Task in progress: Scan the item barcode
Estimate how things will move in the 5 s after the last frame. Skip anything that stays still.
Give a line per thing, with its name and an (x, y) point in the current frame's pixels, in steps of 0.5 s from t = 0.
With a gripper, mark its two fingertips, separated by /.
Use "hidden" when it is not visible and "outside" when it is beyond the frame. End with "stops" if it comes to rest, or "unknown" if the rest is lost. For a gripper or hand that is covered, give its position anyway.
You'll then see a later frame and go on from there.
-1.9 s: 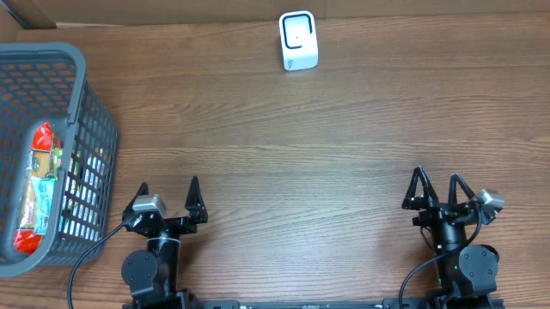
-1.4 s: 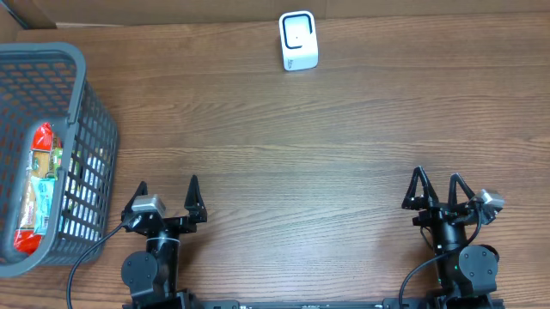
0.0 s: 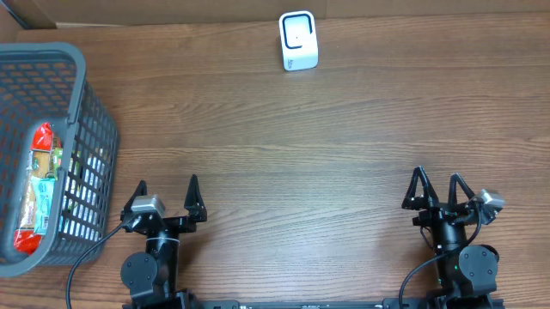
green drink carton: (63, 171) (63, 171) (63, 171) (63, 171) (63, 171) (63, 171) (63, 171) (63, 171) (63, 171) (63, 171) (35, 145)
robot's left gripper: (147, 182)/(191, 177) (141, 173)/(188, 172) (120, 125)/(173, 124) (76, 89)/(140, 84) (42, 101)/(98, 79) outside (12, 156)/(44, 129) (41, 180)/(67, 157) (60, 187)/(84, 170) (71, 180)/(71, 180) (39, 145)/(39, 145)

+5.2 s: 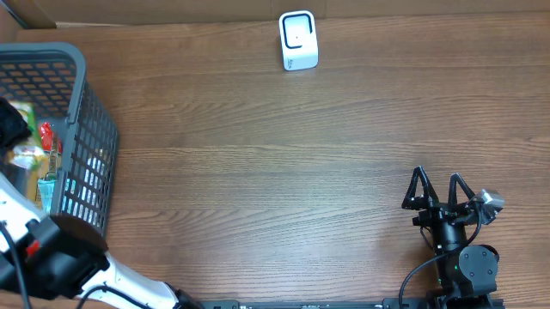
green drink carton: (24, 135) (101, 89) (245, 106) (314, 141) (325, 150) (327, 156) (321, 157) stops
robot's left gripper: (22, 131)/(23, 131) (106, 92)/(106, 92) (254, 106)/(255, 106) (314, 149)/(315, 148) (329, 149)/(329, 149) (328, 158)/(356, 148) (268, 115)/(310, 110) (103, 84)/(156, 63) outside/(0, 116) (6, 200)/(37, 162) (38, 194)/(71, 169)

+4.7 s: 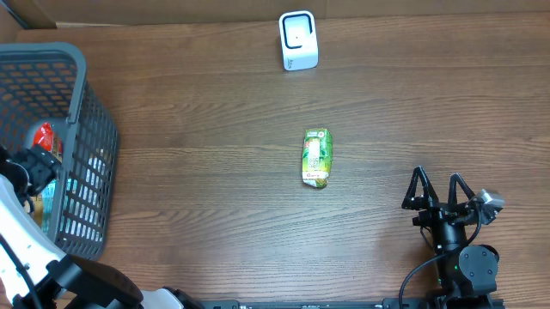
white tube with gold cap: (85, 189) (85, 189) (87, 189) (63, 173) (38, 157) (40, 143) (144, 136) (235, 138) (266, 170) (258, 169) (257, 169)
teal packet: (55, 207) (58, 207) hidden hidden hidden (88, 204) (88, 204) (88, 204) (88, 204) (88, 204) hidden
robot's left gripper: (26, 200)/(58, 168) (43, 192)/(76, 169) (77, 193)/(102, 177) (95, 183)/(96, 183) (58, 158)/(59, 157) outside/(0, 91) (135, 93)/(135, 93) (249, 125)/(249, 124) (266, 158)/(267, 158) (263, 154)/(287, 142) (244, 100)/(275, 91)

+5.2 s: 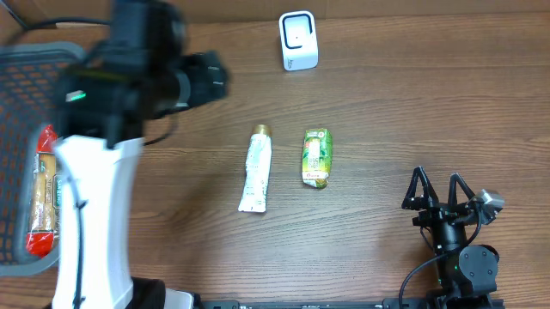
teal packet: hidden (88, 204) (88, 204) (88, 204) (88, 204) (91, 203) (91, 201) (45, 149) (76, 98) (187, 118) (221, 161)
robot's left gripper: (169, 92)/(209, 75) (2, 167)/(33, 126) (31, 191)/(54, 159) (51, 213)/(77, 175) (60, 213)/(90, 180) (77, 216)/(105, 192) (91, 204)/(92, 203) (19, 152)/(20, 151) (73, 78)/(75, 77) (203, 133)/(204, 133) (219, 175)/(227, 173)

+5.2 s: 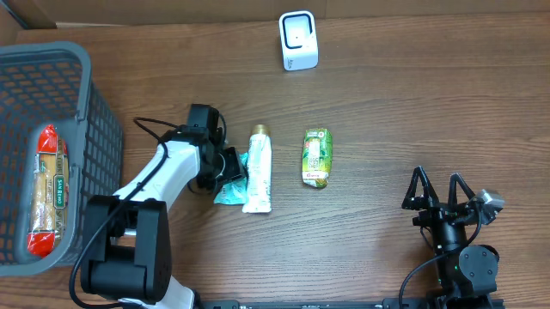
white tube with gold cap: (259, 170) (272, 170) stops
spaghetti pack with red ends: (48, 191) (48, 191) (48, 191) (48, 191) (48, 191) (48, 191) (53, 189) (61, 181) (66, 176) stops
robot's left gripper: (228, 180)/(244, 174) (232, 140)/(252, 134) (59, 97)/(101, 72) outside/(25, 139) (7, 190)/(46, 166) (34, 199)/(72, 181) (56, 196)/(57, 195) (38, 168)/(39, 168) outside (49, 199)/(66, 178) (66, 211)/(83, 190)

